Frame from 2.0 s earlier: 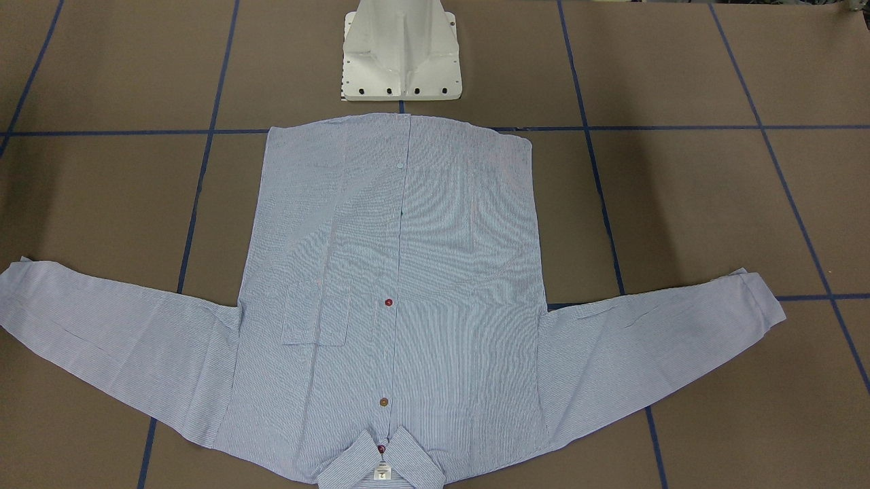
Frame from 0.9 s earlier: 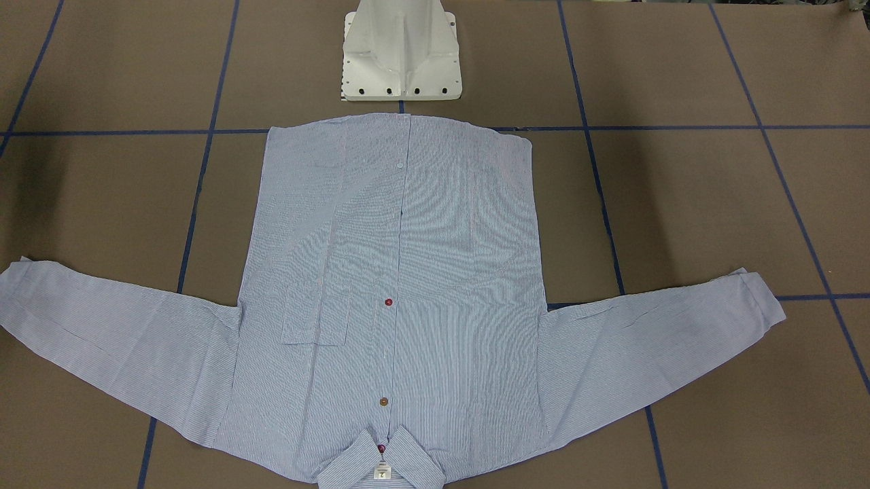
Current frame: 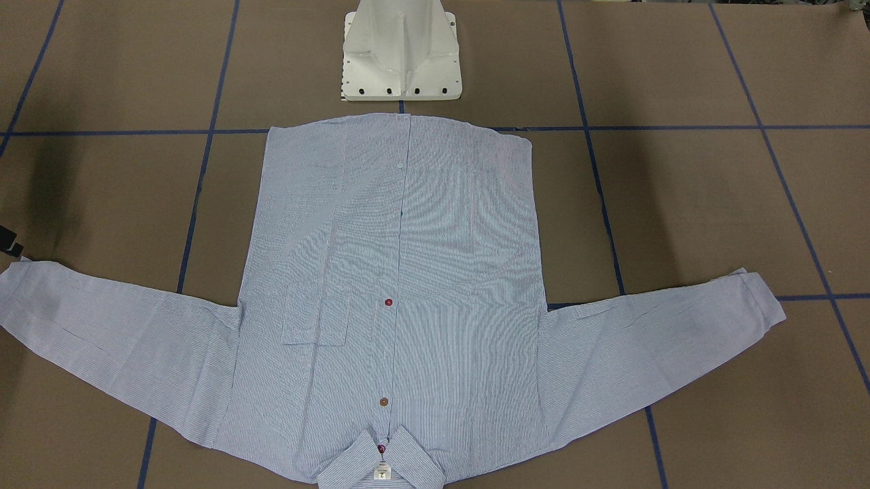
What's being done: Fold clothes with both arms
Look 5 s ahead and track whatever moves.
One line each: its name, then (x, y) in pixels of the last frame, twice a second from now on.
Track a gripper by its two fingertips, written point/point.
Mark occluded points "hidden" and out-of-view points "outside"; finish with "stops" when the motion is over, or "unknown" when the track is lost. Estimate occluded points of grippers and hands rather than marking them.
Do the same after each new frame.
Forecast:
blue striped shirt: (390, 308) (390, 308) (390, 308) (390, 308) (390, 308) (394, 308) (404, 308) (418, 307) (435, 306) stops
robot's right gripper: (19, 253)/outside (24, 270)/outside (30, 273)/(2, 264) (32, 270)/(9, 263) (23, 265)/(18, 263) (21, 266)/(21, 266) (72, 305)/(72, 305) (236, 324)/(236, 323) (374, 328)/(373, 328) (438, 321)/(438, 321) (457, 316)/(457, 316)

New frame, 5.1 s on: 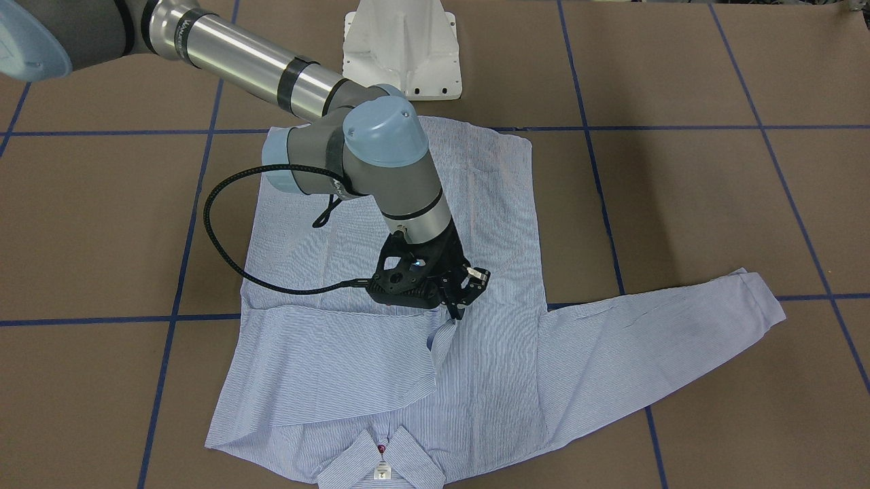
robot's left gripper: outside outside outside outside/(856, 216) (836, 247)/(792, 242) (804, 266)/(768, 267) (789, 280)/(751, 282) (786, 283)/(753, 285) (780, 285)/(753, 286) (773, 287)/(754, 288) (767, 288)/(756, 288)
robot's right gripper: (460, 316)/(459, 316) (472, 312)/(472, 312) (497, 312)/(480, 311) (525, 305)/(471, 298) (412, 297)/(362, 286) (289, 281)/(243, 272) (266, 282)/(220, 272) stops

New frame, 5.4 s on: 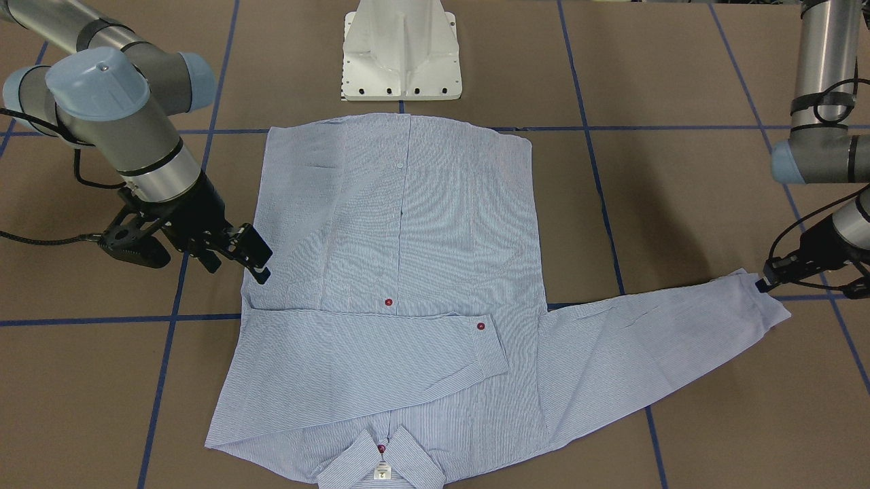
blue striped shirt: (439, 306) (426, 305) (410, 303) (394, 301) (389, 300) stops
robot's left gripper: (759, 289)/(758, 289) (715, 298)/(715, 298) (528, 290)/(528, 290) (370, 285)/(370, 285) (320, 266)/(319, 266) (310, 261)/(309, 261) (312, 247)/(278, 257) (357, 222)/(322, 228) (459, 193)/(424, 186) (510, 178)/(476, 166) (517, 180)/(483, 168)
robot's right gripper: (265, 280)/(219, 270) (240, 271)/(195, 261) (158, 252)/(113, 242) (109, 238)/(62, 229) (103, 239)/(56, 229) (101, 239)/(54, 229) (101, 233)/(56, 222) (182, 191)/(143, 180) (268, 150)/(239, 137) (288, 130)/(265, 117) (287, 135)/(267, 122)

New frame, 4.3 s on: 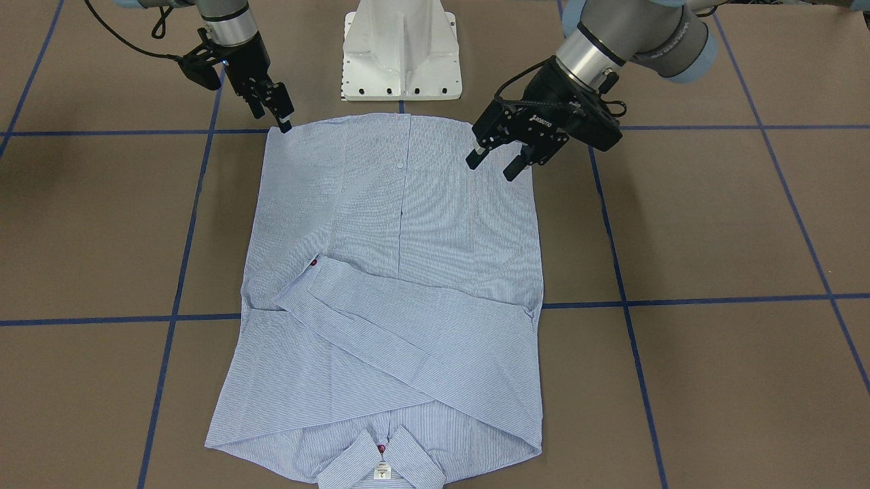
robot's left gripper: (504, 179)/(470, 167) (515, 179)/(481, 167) (519, 180)/(485, 169) (523, 183)/(489, 172) (526, 183)/(491, 173) (526, 183)/(492, 173) (564, 178)/(533, 174) (563, 161)/(535, 163) (550, 155)/(523, 160) (540, 146)/(515, 153) (539, 148)/(516, 154)
robot's right gripper: (287, 133)/(262, 119) (287, 133)/(266, 119) (285, 137)/(268, 125) (283, 138)/(269, 128) (282, 139)/(269, 130) (277, 134)/(276, 133) (282, 124)/(281, 124) stops

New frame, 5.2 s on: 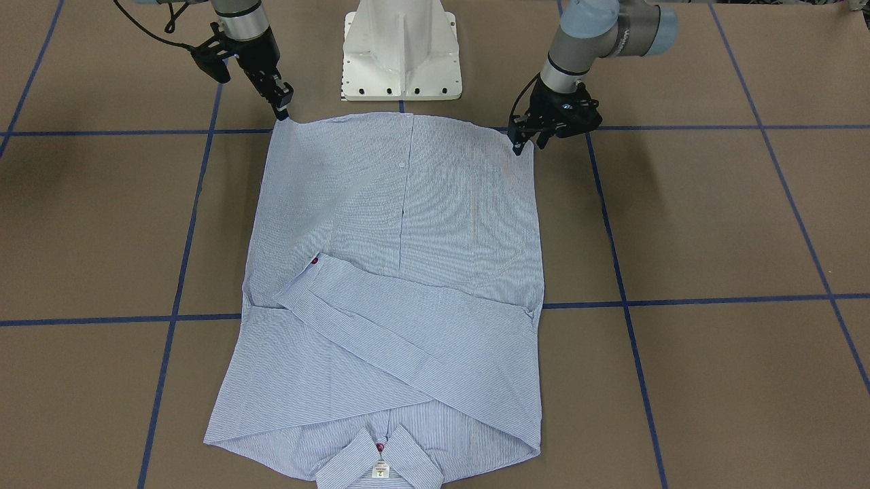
blue striped shirt: (387, 297) (387, 297) (387, 297) (387, 297) (387, 297) (389, 294) (392, 285) (395, 276) (396, 276) (396, 296) (397, 318)
robot's left gripper: (537, 149)/(516, 154) (535, 149)/(517, 154) (531, 150)/(520, 152) (532, 146)/(518, 150) (525, 146)/(524, 146) (521, 129)/(520, 129) (501, 94)/(500, 94) (494, 82)/(494, 82) (514, 109)/(514, 109) (534, 128)/(534, 128) (542, 174)/(542, 174)
robot's right gripper: (284, 120)/(284, 120) (284, 120)/(284, 120) (284, 120)/(284, 120) (285, 120)/(284, 120) (284, 120)/(284, 120) (282, 120)/(282, 119) (263, 113)/(263, 113) (264, 109)/(264, 108) (256, 128)/(256, 128) (221, 139)/(221, 139) (230, 184)/(230, 184)

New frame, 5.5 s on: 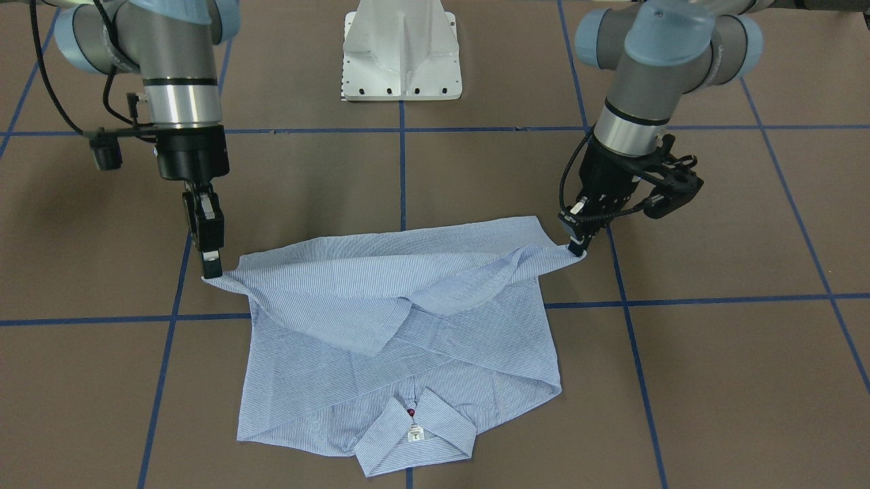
robot's left gripper: (575, 252)/(575, 252) (564, 314)/(563, 315) (566, 340)/(566, 341) (567, 359)/(567, 359) (584, 377)/(578, 379) (616, 384)/(594, 394) (617, 371)/(594, 380) (619, 368)/(596, 377) (622, 368)/(598, 377) (625, 367)/(602, 376) (631, 364)/(608, 374)
robot's right gripper: (214, 276)/(214, 276) (217, 347)/(216, 347) (232, 392)/(232, 391) (234, 409)/(234, 409) (237, 412)/(237, 411) (233, 426)/(228, 410) (256, 341)/(249, 327) (254, 289)/(246, 276) (256, 266)/(246, 253) (260, 267)/(247, 247) (258, 269)/(250, 256)

